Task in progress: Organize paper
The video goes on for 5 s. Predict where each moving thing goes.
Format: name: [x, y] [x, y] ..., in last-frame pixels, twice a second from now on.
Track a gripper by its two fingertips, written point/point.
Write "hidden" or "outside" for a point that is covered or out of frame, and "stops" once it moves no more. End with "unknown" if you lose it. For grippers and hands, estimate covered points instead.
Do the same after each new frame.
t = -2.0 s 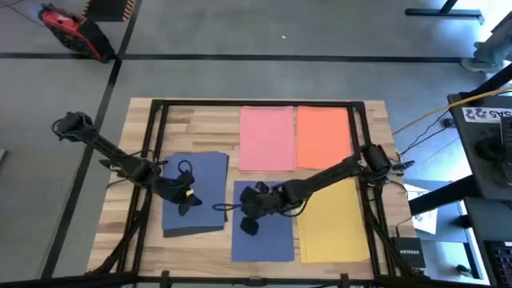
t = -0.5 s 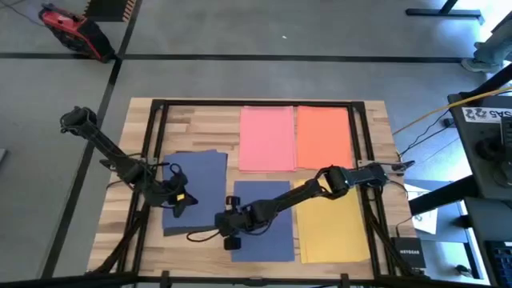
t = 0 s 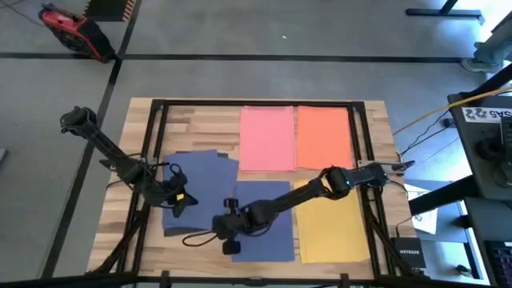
blue paper sheet: [205, 194] [226, 218] [263, 220] [259, 223] [256, 219] stops
left gripper: [197, 203]/[198, 201] [197, 203]/[198, 201] [197, 203]/[198, 201] [197, 203]/[198, 201] [197, 204]/[199, 201] [200, 203]/[201, 201] [203, 200]/[205, 197] [208, 192]/[210, 189] [217, 181]/[219, 179] [230, 186]/[231, 183] [226, 192]/[228, 188]
right gripper: [216, 226]/[216, 222] [238, 253]/[238, 250] [261, 264]/[262, 261] [264, 267]/[265, 264] [264, 261]/[267, 255] [257, 246]/[263, 235] [229, 214]/[235, 202] [223, 204]/[228, 193] [257, 192]/[259, 181] [286, 183]/[286, 173] [285, 182]/[284, 173]

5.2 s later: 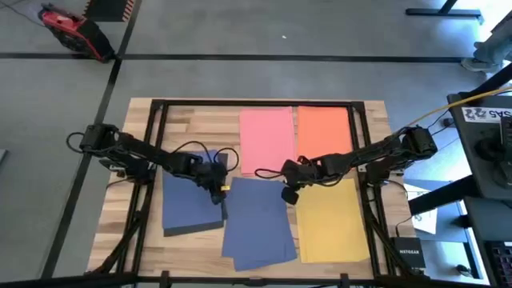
blue paper stack: [261, 224] [261, 224] [261, 224] [264, 221] [261, 218] [257, 217] stops
blue paper sheet: [192, 187] [192, 187] [193, 187] [196, 184] [195, 180] [190, 179] stops
black paper stack: [195, 193] [195, 193] [196, 192] [199, 189] [197, 183] [192, 182] stops
right gripper: [284, 182]/[283, 173] [281, 182]/[280, 174] [277, 185]/[276, 178] [275, 182]/[274, 176] [270, 174]/[269, 169] [274, 175]/[273, 170] [278, 178]/[277, 173] [278, 180]/[277, 175] [277, 179]/[276, 174] [278, 177]/[277, 173] [280, 176]/[279, 172]

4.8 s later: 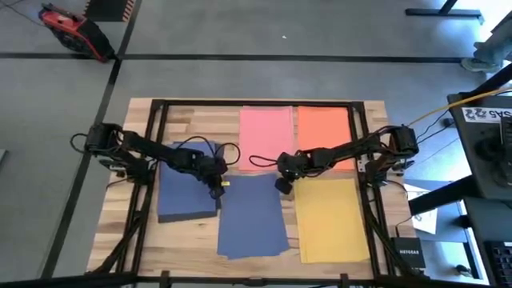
left gripper: [224, 189]/[226, 185] [226, 187]/[228, 183] [223, 198]/[226, 195] [203, 231]/[206, 229] [206, 244]/[210, 242] [212, 250]/[215, 247] [215, 251]/[218, 248] [218, 252]/[221, 250] stops
right gripper: [279, 176]/[278, 171] [282, 177]/[281, 172] [282, 175]/[281, 170] [286, 200]/[286, 195] [286, 219]/[286, 214] [289, 231]/[288, 226] [287, 233]/[286, 228] [286, 235]/[285, 230] stops

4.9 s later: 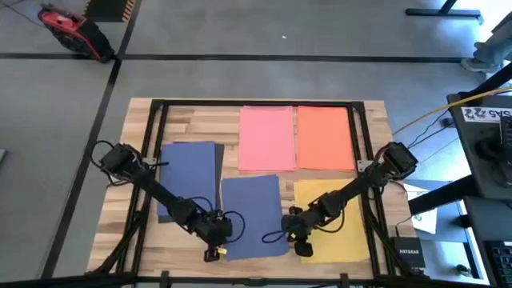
left gripper: [222, 252]/[225, 250] [224, 251]/[227, 249] [227, 251]/[230, 248] [230, 238]/[234, 235] [227, 224]/[231, 222] [226, 222]/[230, 219] [226, 223]/[229, 220] [226, 223]/[229, 221] [225, 224]/[228, 221] [224, 225]/[227, 223] [219, 225]/[223, 221]
right gripper: [286, 238]/[285, 233] [284, 239]/[283, 234] [287, 235]/[287, 230] [291, 230]/[290, 225] [279, 215]/[278, 210] [265, 206]/[264, 201] [262, 204]/[263, 199] [265, 208]/[266, 204] stops

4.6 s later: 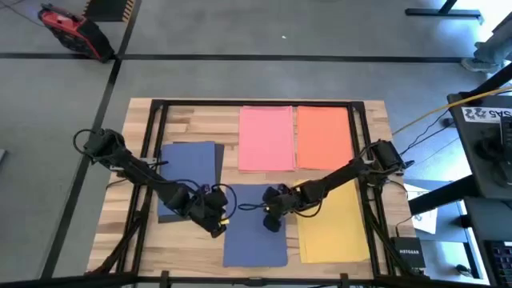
blue paper sheet: [188, 178] [188, 178] [188, 178] [188, 178] [188, 178] [188, 179] [187, 181] [207, 199] [223, 209] [236, 213] [250, 218]
left gripper: [224, 226]/[227, 223] [217, 225]/[221, 220] [211, 225]/[216, 217] [209, 223]/[214, 215] [207, 222]/[214, 212] [207, 220]/[213, 212] [208, 219]/[210, 216] [214, 235]/[217, 233] [226, 244]/[229, 242] [243, 248]/[246, 246] [259, 253]/[262, 250]
right gripper: [263, 210]/[264, 206] [266, 209]/[267, 204] [268, 207]/[269, 203] [268, 206]/[269, 201] [267, 204]/[268, 198] [266, 203]/[267, 197] [266, 203]/[267, 197] [273, 198]/[274, 191] [283, 194]/[284, 185] [295, 191]/[296, 181] [308, 187]/[309, 177]

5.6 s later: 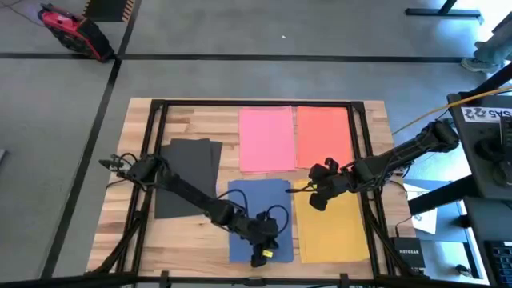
left gripper: [266, 253]/[270, 250] [264, 255]/[268, 253] [266, 254]/[269, 252] [268, 251]/[271, 249] [269, 250]/[272, 246] [261, 238]/[264, 234] [234, 234]/[238, 225] [214, 223]/[218, 213] [225, 198]/[228, 189] [237, 180]/[240, 171] [236, 172]/[239, 164]
right gripper: [310, 186]/[311, 176] [310, 186]/[311, 176] [310, 186]/[311, 176] [310, 187]/[311, 176] [310, 187]/[310, 177] [306, 188]/[308, 178] [300, 193]/[302, 186] [294, 184]/[296, 178] [289, 165]/[291, 161] [288, 159]/[290, 155] [290, 156]/[292, 152]

